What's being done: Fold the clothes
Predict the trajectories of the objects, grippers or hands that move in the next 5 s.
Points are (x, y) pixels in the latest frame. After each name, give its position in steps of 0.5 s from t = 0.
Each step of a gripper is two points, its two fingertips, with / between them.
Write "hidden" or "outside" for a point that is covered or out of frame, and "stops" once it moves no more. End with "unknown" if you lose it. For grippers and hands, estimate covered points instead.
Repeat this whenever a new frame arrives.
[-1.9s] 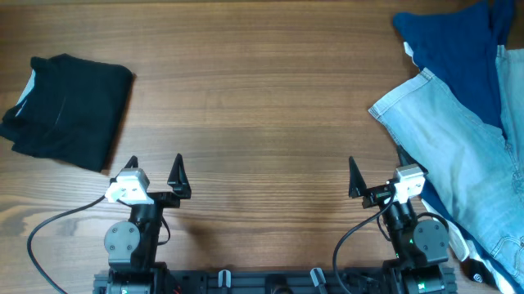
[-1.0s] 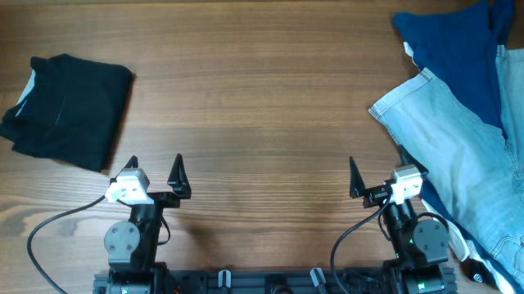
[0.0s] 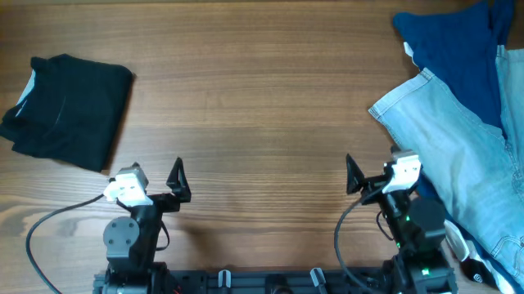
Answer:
light blue denim shorts: (467, 158) (467, 158) (470, 151) (475, 145) (474, 144) (464, 145) (476, 144) (381, 131) (351, 127) (344, 127) (295, 147)
robot's left gripper: (137, 165)/(177, 161) (136, 157)/(176, 146) (135, 154)/(176, 143) (135, 154)/(176, 143) (135, 153)/(176, 142) (136, 153)/(176, 142) (137, 154)/(178, 143) (137, 152)/(178, 141) (168, 149)/(201, 138) (271, 184)/(295, 176) (235, 177)/(235, 177)
robot's right gripper: (349, 156)/(389, 148) (349, 134)/(391, 131) (384, 132)/(418, 137) (395, 136)/(395, 136) (330, 76)/(330, 76) (348, 112)/(382, 109) (388, 124)/(388, 124) (268, 46)/(269, 46) (341, 80)/(385, 76) (358, 93)/(403, 94) (361, 95)/(406, 97)

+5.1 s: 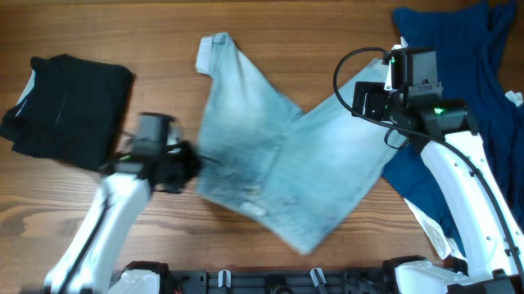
light blue denim shorts: (283, 152) (227, 163) (227, 163) (227, 163) (266, 139) (243, 150) (233, 149) (227, 146) (224, 145) (230, 143) (232, 147)
robot's left gripper: (197, 165)/(197, 165) (139, 176)/(139, 176) (140, 178)/(140, 178) (139, 176)/(140, 176) (155, 130)/(155, 130) (128, 176)/(128, 176) (102, 142)/(114, 128) (148, 196)/(178, 168) (173, 227)/(198, 203) (190, 203)/(190, 203) (158, 198)/(158, 198)
robot's right gripper: (356, 95)/(400, 96) (255, 96)/(281, 80) (212, 118)/(229, 104) (220, 121)/(220, 121) (302, 78)/(307, 78) (258, 81)/(271, 76) (270, 99)/(292, 93) (338, 118)/(375, 130) (337, 136)/(363, 149) (369, 161)/(369, 161) (373, 177)/(382, 182)

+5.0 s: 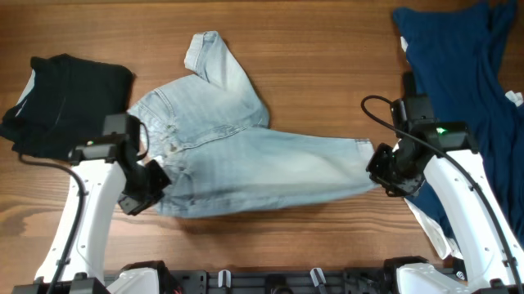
light blue denim shorts: (232, 147) (223, 161) (220, 166) (223, 164) (227, 160) (232, 157) (238, 156) (242, 155) (242, 155) (251, 143) (265, 131)
robot's left gripper: (158, 198)/(158, 198) (131, 200)/(131, 199) (120, 203)/(120, 203) (119, 202)/(119, 201) (119, 202)/(119, 202) (118, 201)/(118, 201) (114, 203)/(125, 188) (129, 164)/(134, 158) (187, 147)/(188, 146) (184, 97)/(190, 95) (163, 135)/(194, 121)
robot's right gripper: (373, 177)/(382, 182) (297, 84)/(320, 82) (225, 91)/(242, 83) (255, 65)/(255, 65) (263, 81)/(297, 73) (287, 102)/(297, 103) (343, 106)/(354, 109) (323, 115)/(329, 116) (280, 164)/(294, 162) (297, 112)/(310, 114) (315, 111)/(351, 118)

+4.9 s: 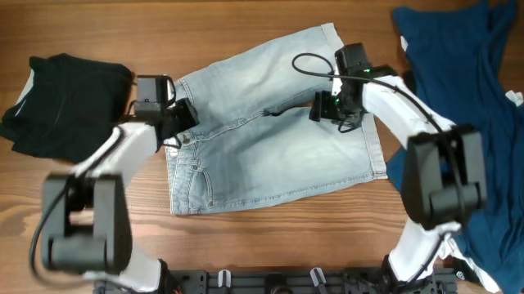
light blue denim shorts: (265, 131) (265, 131) (265, 131) (265, 131) (265, 131) (263, 132) (260, 134) (258, 135) (261, 129) (252, 113) (245, 102)
robot's left gripper: (175, 120)/(192, 113) (165, 212)/(192, 180) (180, 221)/(193, 197) (180, 214)/(188, 196) (169, 218)/(177, 202) (178, 210)/(178, 209) (174, 210)/(175, 210) (175, 214)/(175, 214) (169, 198)/(169, 198) (155, 168)/(156, 167) (154, 147)/(155, 147)
robot's right gripper: (311, 116)/(338, 121) (333, 146)/(367, 167) (333, 154)/(365, 178) (332, 159)/(364, 183) (332, 159)/(364, 184) (337, 161)/(368, 188) (349, 165)/(369, 193) (364, 168)/(365, 169) (391, 125)/(391, 125) (354, 60)/(354, 60) (334, 55)/(335, 55)

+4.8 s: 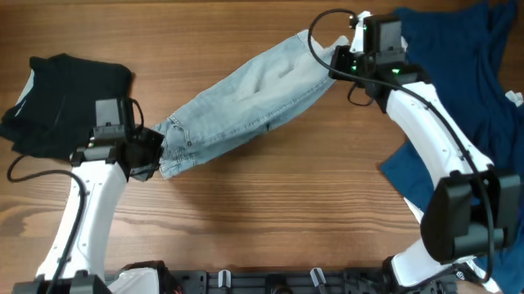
light blue denim shorts: (246, 105) (243, 99) (240, 94) (240, 94) (242, 97) (253, 108) (254, 112) stops
robot's left gripper: (155, 151)/(155, 150) (143, 123)/(145, 118) (131, 141)/(139, 124) (156, 174)/(167, 156) (155, 175)/(167, 157) (154, 178)/(166, 160) (145, 152)/(156, 135) (157, 141)/(157, 141) (143, 139)/(161, 122) (150, 142)/(169, 127) (166, 139)/(169, 137)
robot's right gripper: (335, 58)/(335, 58) (317, 25)/(325, 26) (317, 52)/(340, 57) (306, 70)/(324, 75) (312, 73)/(312, 73) (334, 106)/(335, 106) (336, 108)/(336, 108) (337, 109)/(337, 109) stops

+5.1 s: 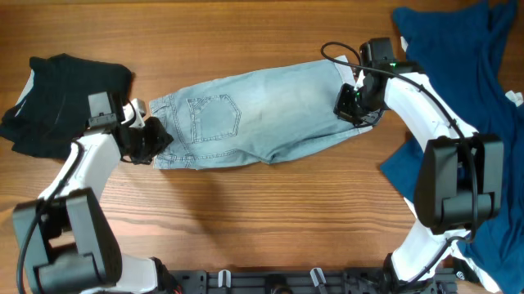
light blue denim shorts: (256, 115) (272, 136) (266, 151) (262, 159) (261, 155) (264, 142) (282, 97) (303, 75) (303, 76) (304, 99) (306, 129)
robot's left gripper: (167, 139)/(167, 139) (165, 152)/(165, 152) (163, 193)/(169, 188) (153, 180)/(159, 172) (159, 194)/(168, 183) (162, 189)/(167, 182) (160, 100)/(167, 94) (166, 133)/(173, 127) (158, 138)/(169, 132) (156, 129)/(167, 122) (151, 111)/(172, 101)
robot's right gripper: (340, 116)/(341, 116) (354, 122)/(354, 123) (361, 169)/(363, 169) (351, 153)/(352, 154) (345, 136)/(347, 137) (330, 110)/(335, 112) (367, 112)/(370, 116) (332, 82)/(341, 84) (261, 73)/(279, 71) (258, 131)/(273, 130) (279, 122)/(302, 119)

